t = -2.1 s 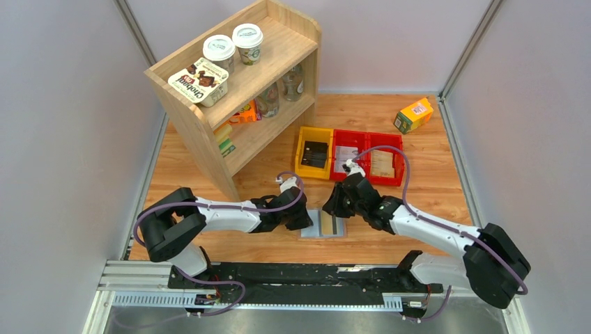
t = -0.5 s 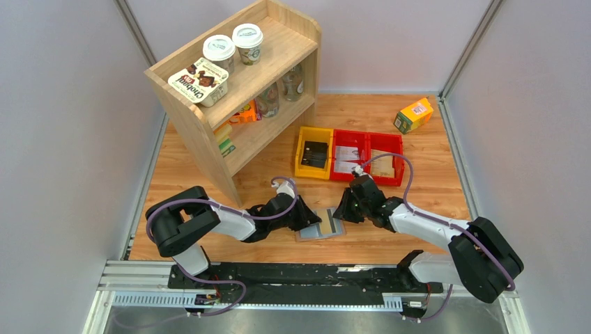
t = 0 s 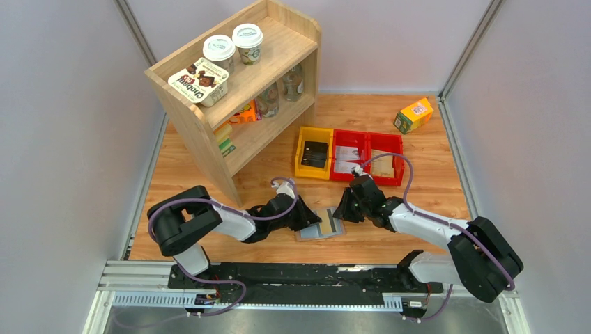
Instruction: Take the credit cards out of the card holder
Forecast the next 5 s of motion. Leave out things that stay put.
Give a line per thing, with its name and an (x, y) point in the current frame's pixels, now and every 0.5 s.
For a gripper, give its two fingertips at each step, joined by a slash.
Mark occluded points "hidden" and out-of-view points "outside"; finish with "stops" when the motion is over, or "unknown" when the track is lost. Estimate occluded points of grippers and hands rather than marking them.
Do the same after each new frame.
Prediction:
gold credit card: (326, 222) (324, 223) (321, 224) (320, 224) (320, 225) (319, 225) (319, 225) (319, 225) (318, 225) (317, 224) (311, 227)
robot's left gripper: (319, 221)/(322, 220) (319, 221)/(319, 221) (312, 226)/(312, 226) (311, 226)/(311, 226) (308, 227)/(314, 223) (307, 227)/(311, 224) (303, 229)/(307, 226) (310, 225)/(316, 221) (313, 223)/(316, 221) (314, 220)/(314, 220) (307, 226)/(307, 226)
robot's right gripper: (334, 216)/(336, 216) (333, 215)/(335, 215) (333, 217)/(335, 217) (327, 215)/(330, 215) (326, 219)/(328, 219) stops

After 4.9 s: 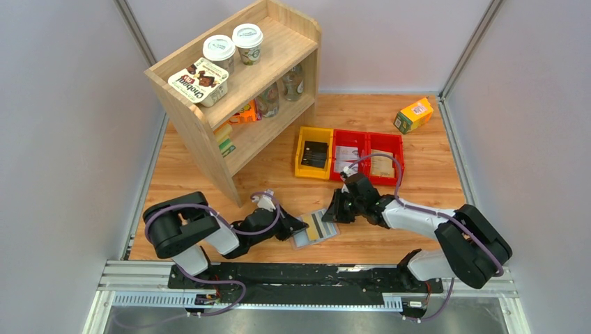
gold credit card: (312, 227) (302, 228) (298, 216) hidden hidden (344, 186) (357, 176) (370, 170) (382, 163) stops
robot's left gripper: (307, 225)/(307, 225) (298, 225)/(298, 225) (298, 214)/(298, 214) (313, 209)/(313, 209) (326, 206)/(326, 206) (314, 200)/(326, 211) (287, 199)/(308, 207) (279, 204)/(300, 210) (282, 205)/(303, 211) (289, 214)/(311, 219) (288, 225)/(304, 225)
robot's right gripper: (323, 219)/(324, 219) (324, 218)/(325, 219) (323, 212)/(329, 214) (329, 187)/(339, 192) (327, 201)/(331, 204) (333, 197)/(333, 197) (384, 165)/(384, 165) (389, 157)/(389, 157) (385, 156)/(391, 159) (374, 161)/(384, 164) (332, 211)/(341, 211)

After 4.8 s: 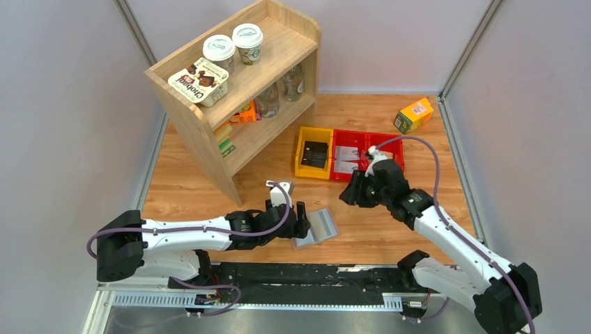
robot's left gripper: (290, 222)/(310, 223) (290, 227)/(301, 226) (296, 230)/(305, 229) (299, 230)/(306, 228) (300, 231)/(306, 229) (300, 231)/(307, 229) (300, 231)/(306, 229) (300, 231)/(306, 229) (294, 232)/(299, 230) (287, 230)/(293, 228) (285, 231)/(292, 228)
robot's right gripper: (341, 196)/(351, 197) (325, 218)/(333, 218) (324, 222)/(331, 222) (322, 222)/(327, 222) (312, 222)/(320, 221) (315, 218)/(316, 218) (307, 220)/(310, 220) (304, 222)/(312, 222) (303, 224)/(308, 224) (299, 223)/(309, 223) (295, 224)/(305, 223)

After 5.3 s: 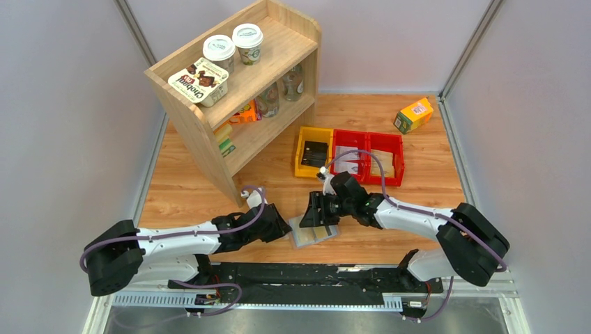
robot's left gripper: (285, 231)/(291, 228) (290, 231)/(296, 229) (293, 230)/(299, 228) (294, 224)/(301, 222) (294, 221)/(301, 219) (292, 225)/(299, 222) (299, 220)/(305, 219) (309, 215)/(313, 214) (308, 219)/(312, 218) (322, 213)/(329, 212) (315, 219)/(323, 217)
robot's right gripper: (300, 225)/(310, 224) (307, 226)/(315, 226) (312, 225)/(315, 225) (313, 225)/(315, 225) (313, 225)/(315, 225) (313, 225)/(315, 225) (312, 225)/(315, 225) (314, 224)/(317, 224) (319, 213)/(325, 214) (332, 209)/(340, 210) (335, 214)/(339, 215)

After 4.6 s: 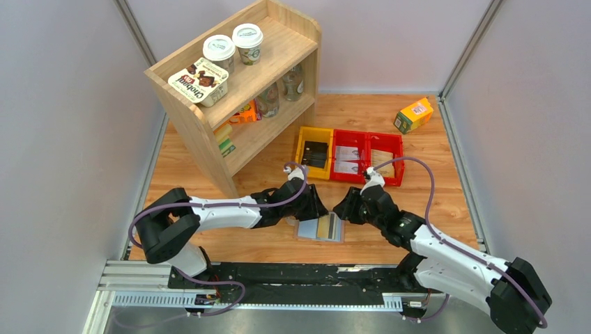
gold credit card: (326, 226) (324, 225) (323, 224) (319, 224) (315, 225) (311, 225) hidden hidden (331, 198) (351, 187) (383, 170)
robot's left gripper: (321, 214)/(328, 212) (314, 221)/(322, 219) (315, 226)/(325, 222) (318, 226)/(319, 225) (315, 225)/(316, 225) (307, 225)/(307, 225) (306, 212)/(306, 212) (321, 207)/(321, 207) (331, 208)/(331, 208) (317, 198)/(330, 210) (298, 203)/(318, 212)
robot's right gripper: (335, 209)/(343, 210) (334, 218)/(337, 219) (331, 218)/(332, 219) (330, 218)/(332, 219) (330, 218)/(332, 218) (331, 218)/(332, 218) (330, 200)/(340, 204) (333, 192)/(343, 199) (335, 201)/(338, 203) (354, 193)/(354, 193) (397, 164)/(397, 164)

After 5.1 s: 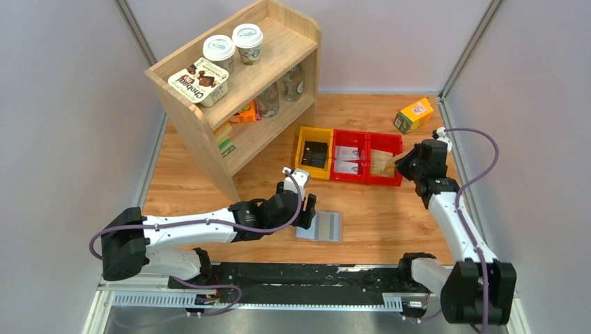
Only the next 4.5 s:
robot's left gripper: (296, 204)/(316, 212) (296, 206)/(315, 212) (299, 213)/(316, 218) (301, 221)/(311, 222) (299, 223)/(306, 223) (300, 224)/(306, 223) (300, 223)/(306, 223) (301, 224)/(306, 223) (303, 226)/(308, 225) (293, 228)/(300, 227)
robot's right gripper: (398, 162)/(398, 162) (381, 159)/(384, 161) (388, 154)/(399, 161) (340, 214)/(349, 216) (331, 227)/(338, 229) (326, 218)/(336, 219) (327, 221)/(337, 222) (327, 222)/(335, 222) (315, 221)/(322, 221) (305, 226)/(312, 226)

